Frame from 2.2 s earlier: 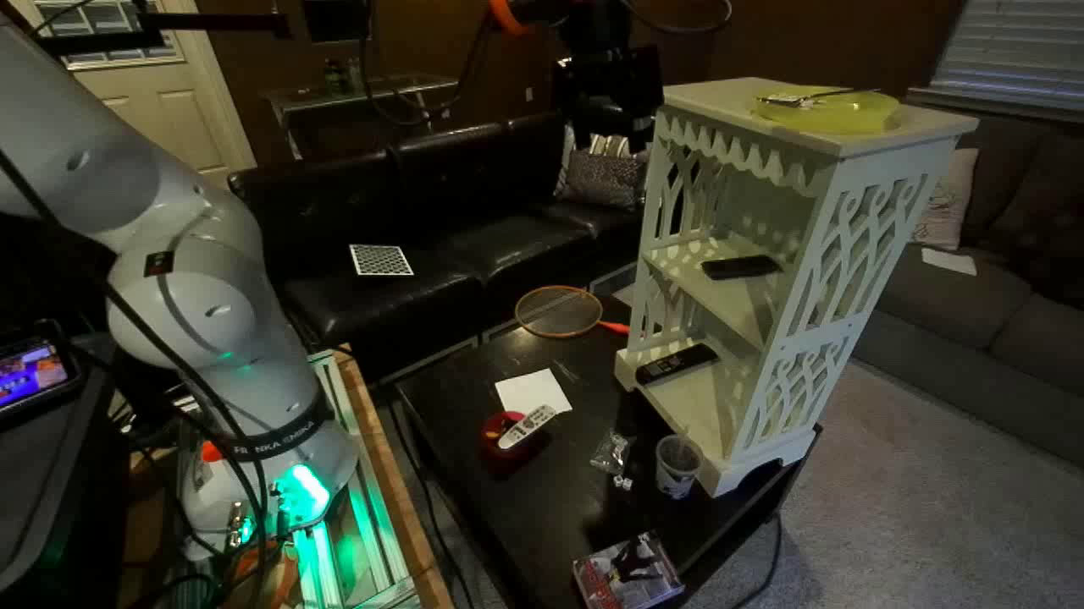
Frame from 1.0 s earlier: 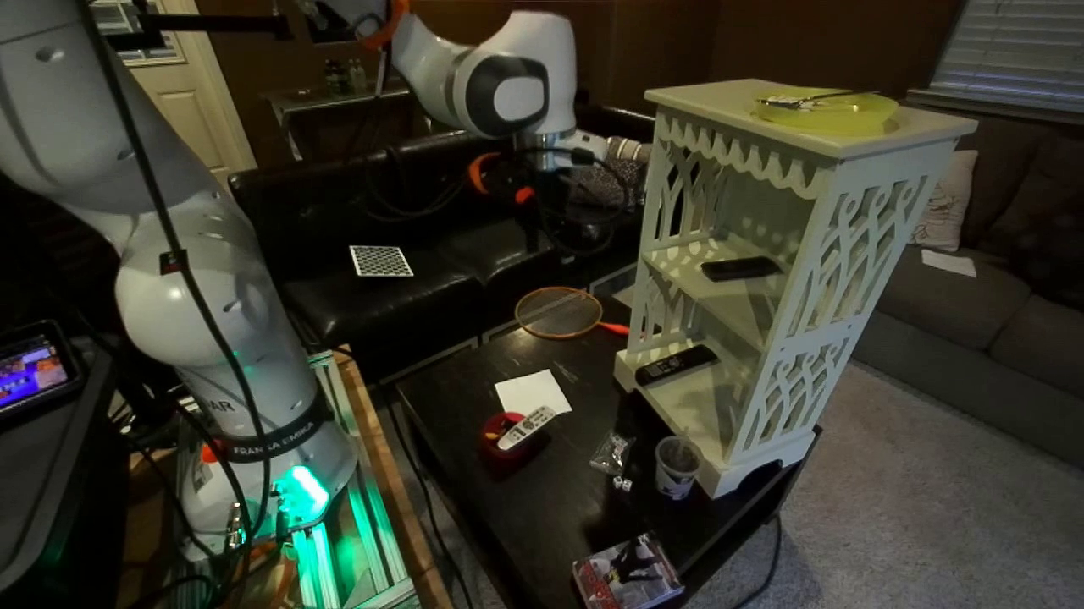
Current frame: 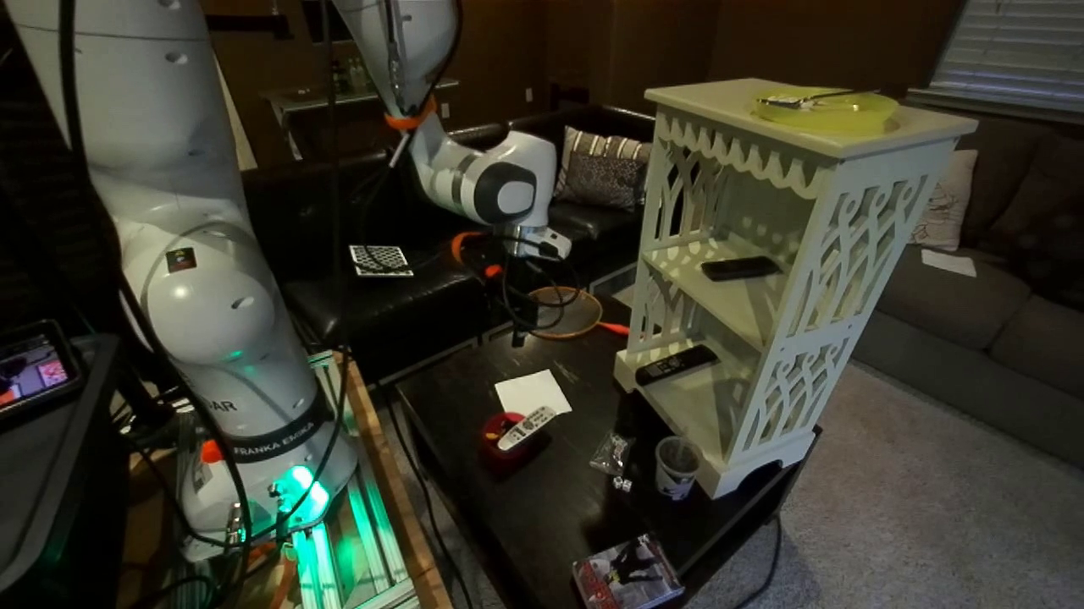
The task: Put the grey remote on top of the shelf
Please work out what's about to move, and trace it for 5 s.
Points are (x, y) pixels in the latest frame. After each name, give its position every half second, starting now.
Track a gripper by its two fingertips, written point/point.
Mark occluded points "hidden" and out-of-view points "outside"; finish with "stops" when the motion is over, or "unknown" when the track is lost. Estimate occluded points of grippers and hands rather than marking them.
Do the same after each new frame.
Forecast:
gripper: (520, 345)/(498, 323) (523, 377)/(502, 353) (502, 402)/(482, 377) (500, 422)/(478, 397) (507, 440)/(485, 418) (513, 434)/(490, 411) (528, 444)/(505, 425) stops

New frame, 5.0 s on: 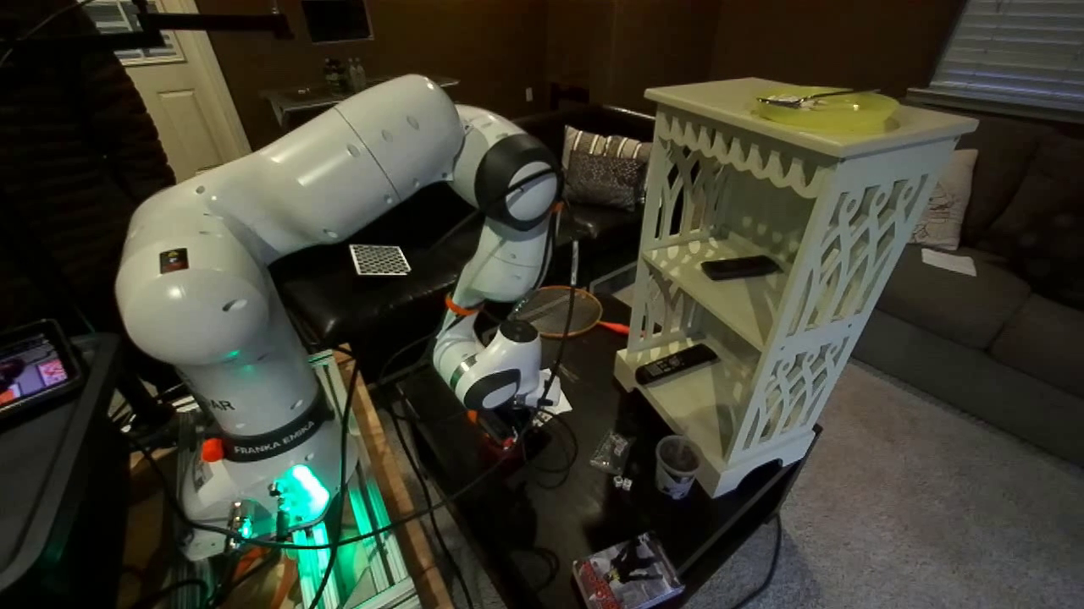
grey remote: (527, 426) (529, 427) (532, 422) (532, 406) (529, 387) (524, 376) (548, 373) (572, 341) (583, 292) (602, 237) (648, 162)
gripper: (529, 451)/(505, 426) (526, 450)/(508, 432) (522, 447)/(510, 435) (526, 436)/(513, 424) (524, 412)/(510, 400) (515, 396)/(501, 383) (535, 396)/(522, 382) (557, 372)/(540, 358) (584, 291)/(563, 280) (593, 268)/(571, 258) (646, 195)/(621, 189)

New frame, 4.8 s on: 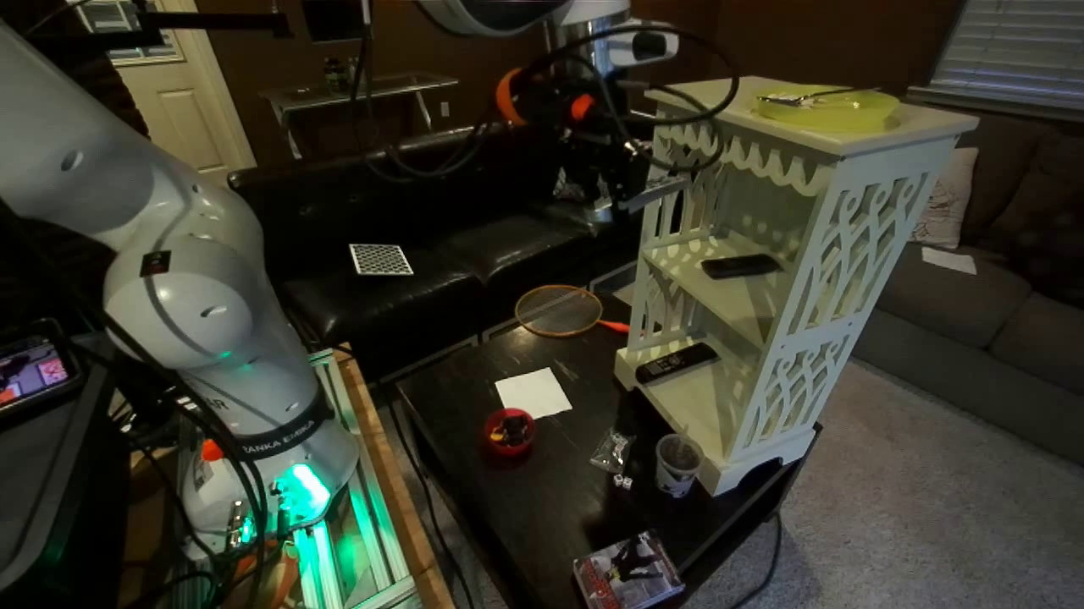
grey remote: (630, 201) (675, 103) (689, 52) (696, 43) (705, 41) (714, 40) (701, 49) (727, 59) (736, 75) (742, 85) (744, 86)
gripper: (625, 225)/(601, 217) (673, 130)/(646, 129) (687, 68)/(661, 70) (691, 66)/(667, 67) (698, 60)/(676, 56) (709, 59)/(689, 53) (693, 64)/(674, 61) (723, 67)/(704, 64) (724, 93)/(707, 88) (737, 87)/(713, 81) (751, 23)/(713, 24)

